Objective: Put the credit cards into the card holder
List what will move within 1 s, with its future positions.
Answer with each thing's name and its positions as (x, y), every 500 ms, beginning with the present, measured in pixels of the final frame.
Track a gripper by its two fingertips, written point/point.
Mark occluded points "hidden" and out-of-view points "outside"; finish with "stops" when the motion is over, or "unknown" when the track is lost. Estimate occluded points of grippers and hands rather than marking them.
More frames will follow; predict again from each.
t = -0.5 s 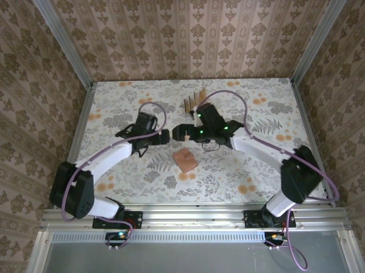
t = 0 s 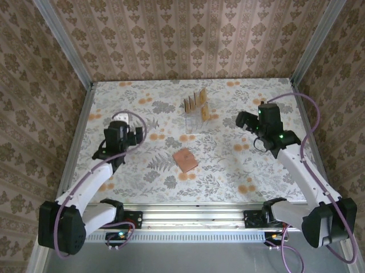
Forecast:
robot's left gripper: (114, 129)/(136, 128) (108, 136)/(129, 136) (110, 131)/(130, 131)
robot's right gripper: (241, 117)/(261, 124) (250, 137)/(271, 140) (246, 130)/(266, 131)

